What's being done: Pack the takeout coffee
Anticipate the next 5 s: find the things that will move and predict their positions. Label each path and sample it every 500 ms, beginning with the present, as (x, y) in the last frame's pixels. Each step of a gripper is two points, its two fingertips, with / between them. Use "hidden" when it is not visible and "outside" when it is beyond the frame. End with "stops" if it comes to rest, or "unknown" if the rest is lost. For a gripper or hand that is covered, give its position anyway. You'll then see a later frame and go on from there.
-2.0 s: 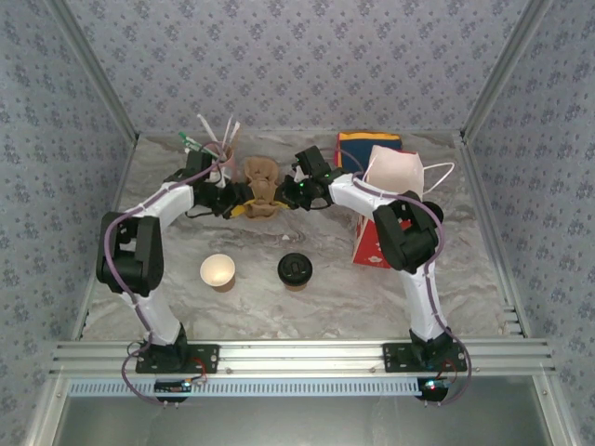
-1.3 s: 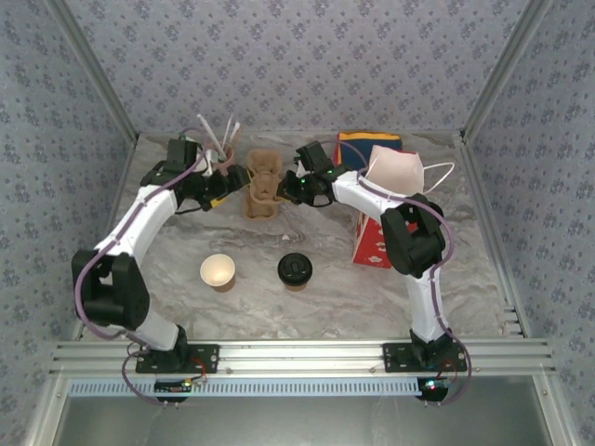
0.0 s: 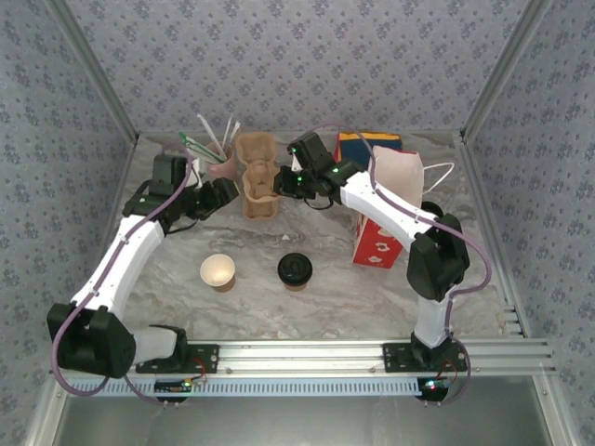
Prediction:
robot's left gripper: (222, 203)/(237, 193) (242, 192)/(252, 186) (250, 190)/(252, 189) (251, 189)/(251, 189) (253, 191)/(253, 191) (253, 191)/(253, 191) (254, 191)/(254, 191) (255, 191)/(255, 191) (255, 191)/(255, 191) (256, 192)/(256, 192) (242, 195)/(265, 188)

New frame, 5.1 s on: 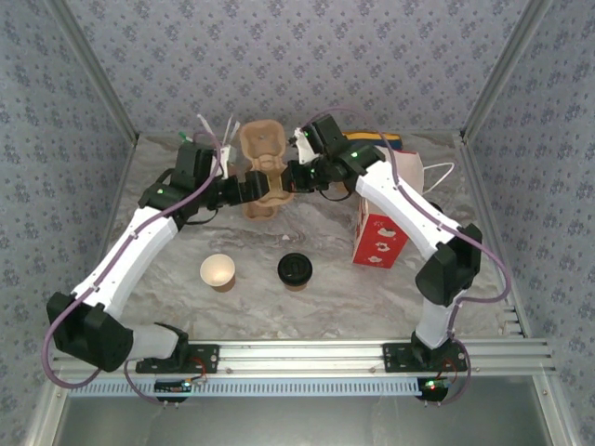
brown pulp cup carrier: (267, 163) (302, 153) (344, 146) (402, 154) (414, 173) (402, 166) (394, 175) (387, 182) (382, 185) (367, 185) (344, 181)
red patterned paper bag: (386, 206) (386, 206) (386, 206) (386, 206) (386, 206) (386, 206) (386, 206) (385, 207) (382, 209) (369, 207) (349, 202)
robot's left gripper: (239, 193)/(266, 185) (234, 168)/(261, 159) (243, 160)/(268, 153) (275, 166)/(302, 162) (289, 171)/(316, 171) (285, 174)/(313, 175) (281, 173)/(310, 174) (278, 172)/(307, 172) (277, 172)/(306, 172) (276, 174)/(305, 174) (271, 178)/(300, 177)
robot's right gripper: (283, 186)/(284, 186) (309, 176)/(311, 176) (354, 177)/(355, 177) (410, 189)/(412, 190) (421, 203)/(423, 203) (412, 192)/(414, 192) (407, 200)/(409, 200) (403, 208)/(406, 209) (396, 213)/(398, 213) (383, 216)/(386, 216) (356, 208)/(358, 207)

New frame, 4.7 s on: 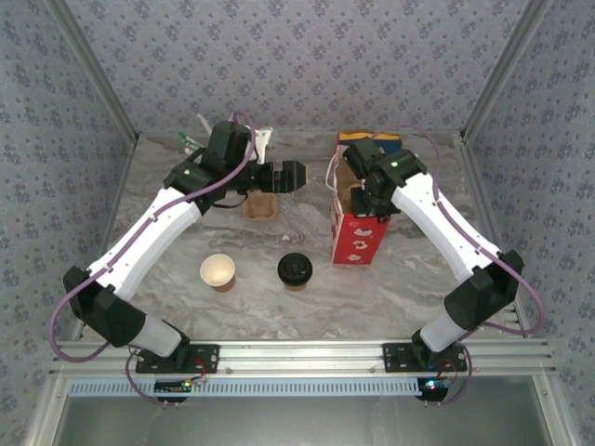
brown pulp cup carrier: (358, 183) (339, 180) stops
red patterned paper bag: (361, 204) (344, 201) (340, 201) (339, 200) stops
robot's left gripper: (275, 176)/(304, 176) (271, 176)/(296, 174) (296, 175)/(314, 174) (298, 169)/(315, 169) (311, 173)/(311, 173) (314, 179)/(315, 179) (318, 179)/(318, 179) (313, 182)/(313, 182) (312, 183)/(312, 183) (311, 186)/(311, 186) (308, 186)/(308, 186)
robot's right gripper: (369, 212)/(372, 212) (354, 207)/(356, 206) (351, 205)/(353, 205) (350, 206)/(353, 206) (348, 203)/(351, 203) (347, 204)/(349, 204) (342, 203)/(345, 203) (345, 208)/(347, 208) (346, 206)/(348, 206) stops

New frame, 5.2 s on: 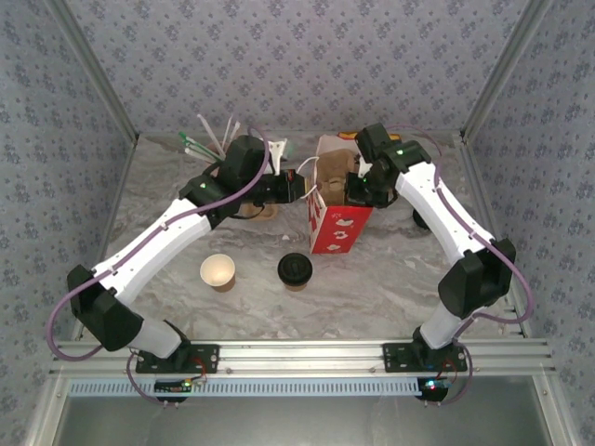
brown pulp cup carrier: (337, 182) (337, 182) (337, 182) (339, 184) (343, 185) (345, 185) (347, 186) (350, 188) (351, 189) stops
red patterned paper bag: (340, 195) (341, 195) (341, 195) (341, 196) (343, 197) (343, 197) (345, 197) (348, 198) (350, 200) stops
robot's left gripper: (306, 186)/(306, 186) (305, 187)/(305, 187) (306, 187)/(306, 187) (311, 186)/(311, 186) (319, 182)/(319, 182) stops
robot's right gripper: (349, 204)/(351, 205) (349, 205)/(351, 205) (350, 205)/(352, 206) (350, 209)/(352, 209) (353, 209)/(356, 210) (352, 209)/(357, 211) (351, 210)/(362, 213) (349, 205)/(366, 209) (352, 199)/(372, 204) (348, 190)/(369, 193) (346, 185)/(363, 186)

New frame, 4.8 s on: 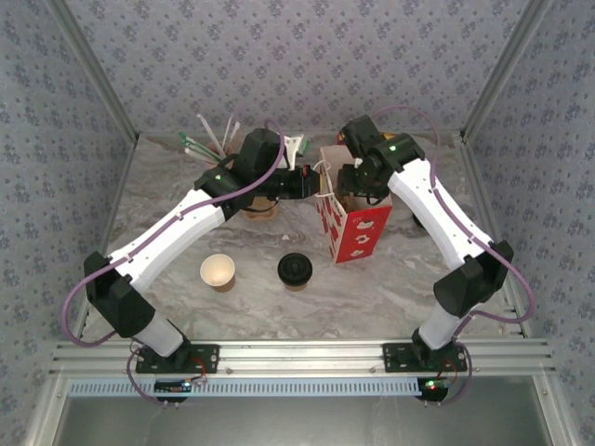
brown pulp cup carrier: (352, 192) (352, 194) (351, 195) (351, 197) (351, 198) (351, 199) (351, 199) (352, 201) (353, 203) stops
robot's right gripper: (346, 190)/(367, 191) (345, 183)/(352, 182) (345, 197)/(348, 197) (344, 203)/(346, 203) (344, 206)/(346, 206) (347, 207)/(349, 207) (348, 208)/(350, 208) (352, 211)/(354, 211) (363, 217)/(365, 216) stops

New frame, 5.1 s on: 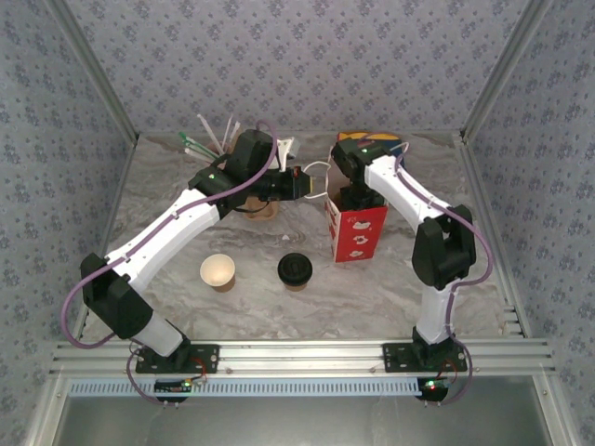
robot's right gripper: (361, 214)/(363, 213) (346, 209)/(348, 209) (347, 214)/(349, 214) (357, 217)/(359, 217) (362, 218)/(364, 218) (363, 218)/(365, 218) (363, 219)/(365, 219) (360, 218)/(362, 218) (359, 220)/(361, 220) (360, 221)/(362, 221) (368, 224)/(370, 224)

